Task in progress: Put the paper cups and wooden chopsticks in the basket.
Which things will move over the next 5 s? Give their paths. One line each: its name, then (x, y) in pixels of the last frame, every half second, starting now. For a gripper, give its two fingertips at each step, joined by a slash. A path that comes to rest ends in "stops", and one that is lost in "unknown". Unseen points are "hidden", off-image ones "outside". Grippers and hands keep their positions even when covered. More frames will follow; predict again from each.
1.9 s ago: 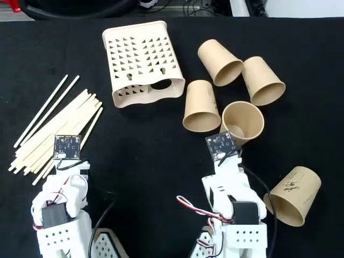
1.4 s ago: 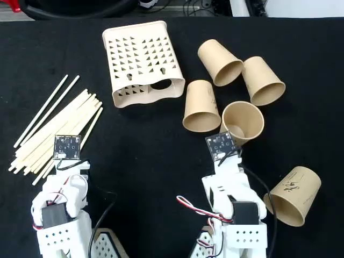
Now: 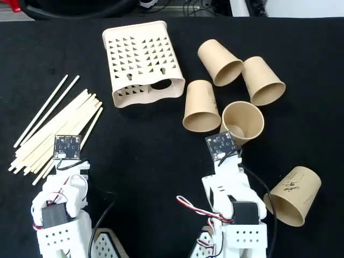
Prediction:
beige plastic basket: (144, 64) (144, 64) (144, 64) (144, 64) (144, 64) (145, 64) (145, 65) (146, 74) (146, 88) (146, 93) (145, 98)
wooden chopstick: (68, 146) (68, 146) (68, 146) (68, 146) (69, 147) (73, 148) (77, 150) hidden hidden hidden (78, 150)
left gripper: (70, 168)/(75, 168) (73, 148)/(80, 148) (82, 123)/(97, 122) (91, 111)/(111, 109) (97, 104)/(119, 105) (103, 99)/(119, 101) (108, 94)/(118, 96) (108, 90)/(114, 91) (102, 86)/(109, 87) (104, 83)/(119, 80) (100, 87)/(122, 85)

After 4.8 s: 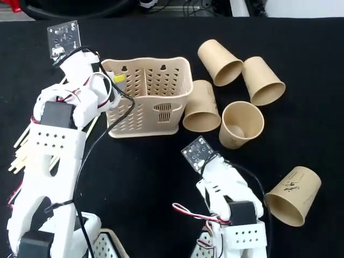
brown paper cup: (201, 106) (201, 106) (201, 106) (201, 106) (201, 106) (201, 106) (201, 106) (199, 106) (199, 106) (204, 108) (213, 103)
left gripper: (105, 81)/(124, 77) (92, 96)/(118, 96) (55, 115)/(90, 109) (27, 132)/(68, 122) (34, 142)/(69, 130) (42, 151)/(70, 139) (44, 152)/(71, 140) (45, 152)/(73, 140) stops
right gripper: (218, 166)/(223, 162) (218, 161)/(223, 158) (213, 145)/(224, 134) (208, 131)/(224, 113) (206, 126)/(223, 108) (205, 121)/(222, 103) (204, 116)/(218, 95) (206, 109)/(212, 95) (209, 105)/(212, 97) (216, 107)/(221, 99) (231, 98)/(237, 92)

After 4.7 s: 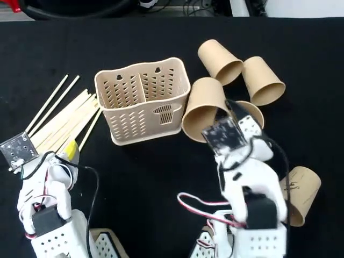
brown paper cup: (206, 110) (218, 98) (181, 80) (167, 64) (168, 73) (173, 73) (176, 73) (166, 72) (163, 73) (148, 66) (171, 51)
left gripper: (46, 152)/(75, 140) (46, 152)/(75, 140) (48, 151)/(76, 139) (48, 152)/(70, 143) (48, 152)/(62, 147) (50, 152)/(63, 147) (51, 152)/(64, 147) (51, 152)/(64, 147) (51, 152)/(64, 147) (54, 151)/(67, 146) (55, 151)/(68, 146)
right gripper: (220, 108)/(226, 101) (238, 91)/(245, 87) (198, 63)/(205, 59) (182, 52)/(189, 49) (184, 62)/(191, 59) (188, 64)/(194, 60) (191, 64)/(197, 61) (177, 63)/(183, 60) (171, 62)/(180, 58) (165, 61)/(173, 57) (190, 49)/(196, 47)

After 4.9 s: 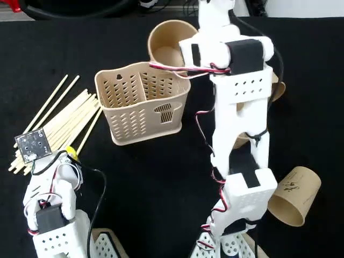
brown paper cup: (173, 48) (167, 62) (170, 76) (169, 76) (168, 76) (168, 77) (167, 80) (161, 73) (161, 70) (168, 71) (176, 72)
right gripper: (191, 47)/(197, 45) (185, 58)/(192, 55) (188, 69)/(195, 66) (185, 69)/(191, 66) (181, 68)/(188, 65) (179, 69)/(186, 66) (179, 72)/(186, 69) (176, 66)/(183, 62) (177, 62)/(184, 58) (183, 61)/(190, 58) (188, 61)/(195, 57)

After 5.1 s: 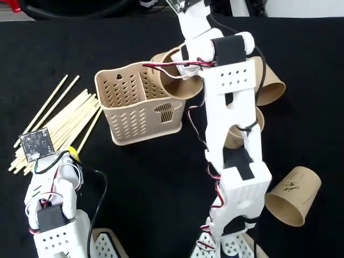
brown paper cup: (176, 73) (168, 80) (163, 84) stops
brown paper cup: (241, 125) (241, 125) (241, 125) hidden (241, 125) (242, 127) (231, 113) (202, 74) (176, 79) (169, 77) (165, 78)
right gripper: (188, 61)/(196, 58) (181, 64)/(195, 57) (182, 67)/(200, 58) (214, 83)/(234, 74) (253, 109)/(271, 101) (258, 117)/(269, 113) (250, 107)/(257, 105) (225, 68)/(232, 65) (196, 71)/(203, 68) (187, 69)/(194, 66) (171, 50)/(188, 46)

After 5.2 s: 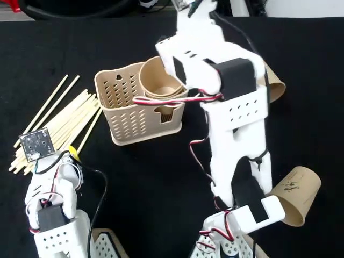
brown paper cup: (293, 196) (293, 196) (293, 196) (293, 196) (293, 196) (297, 188) (293, 178) (252, 129) (198, 78) (171, 67) (163, 68)
right gripper: (161, 39)/(185, 34) (218, 70)/(238, 63) (276, 124)/(294, 114) (289, 183)/(305, 174) (293, 204)/(310, 196) (299, 198)/(306, 196) (305, 186)/(312, 185) (272, 131)/(279, 130) (218, 71)/(225, 68) (188, 60)/(195, 57) (181, 60)/(188, 57)

